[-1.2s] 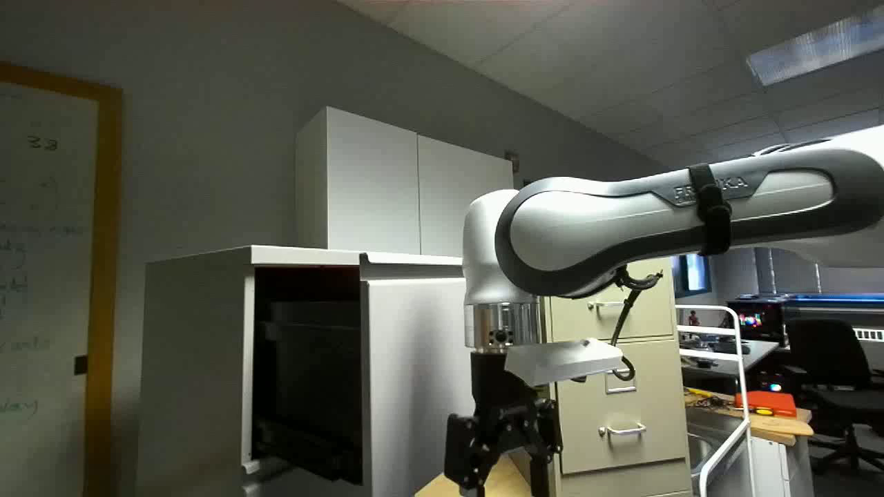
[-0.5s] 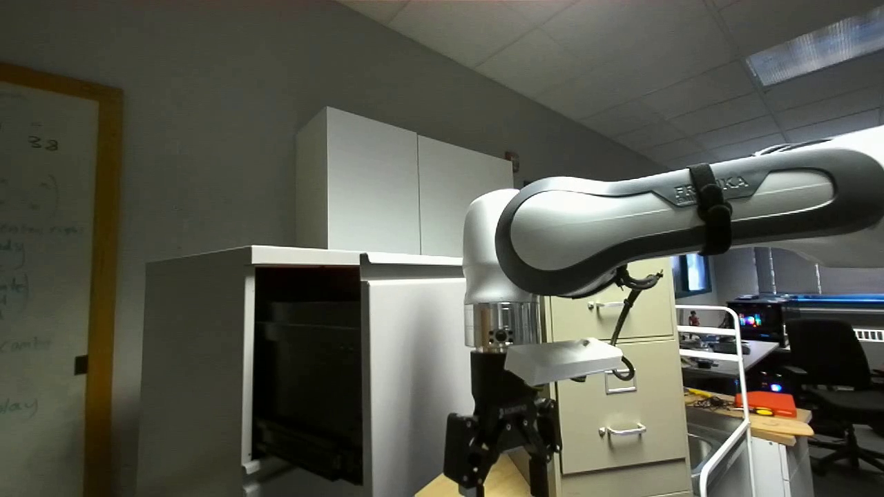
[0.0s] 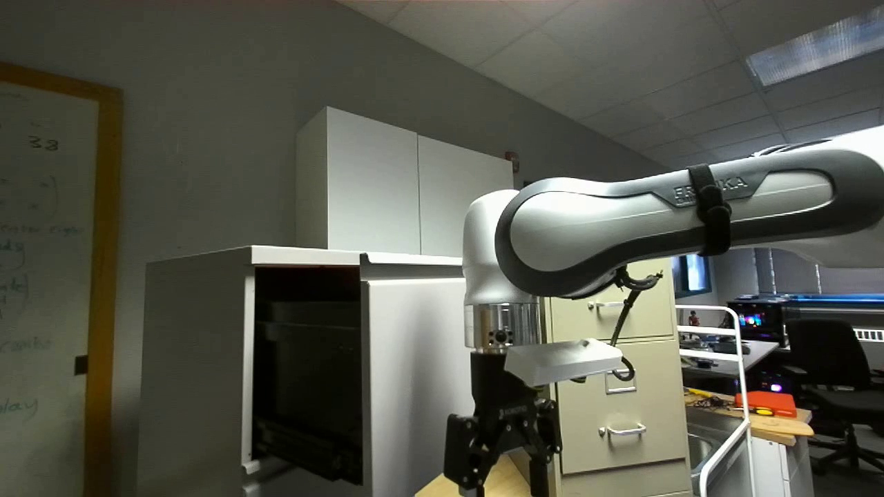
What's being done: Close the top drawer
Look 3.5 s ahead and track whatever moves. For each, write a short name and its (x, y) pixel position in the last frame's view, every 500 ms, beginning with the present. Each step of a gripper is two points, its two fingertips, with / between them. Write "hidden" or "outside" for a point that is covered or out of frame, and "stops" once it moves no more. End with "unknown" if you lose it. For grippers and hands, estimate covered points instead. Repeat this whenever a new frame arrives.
gray cabinet drawer: (383, 370) (383, 370) (383, 370) (378, 368) (371, 366) (357, 362) (343, 356) (327, 352)
gripper: (539, 496)/outside (515, 479)/(457, 496) (468, 405)/(434, 406) (442, 344)/(440, 343) (415, 314)/(415, 313) (379, 319)/(378, 319) (329, 324)/(329, 323) (304, 318)/(304, 318)

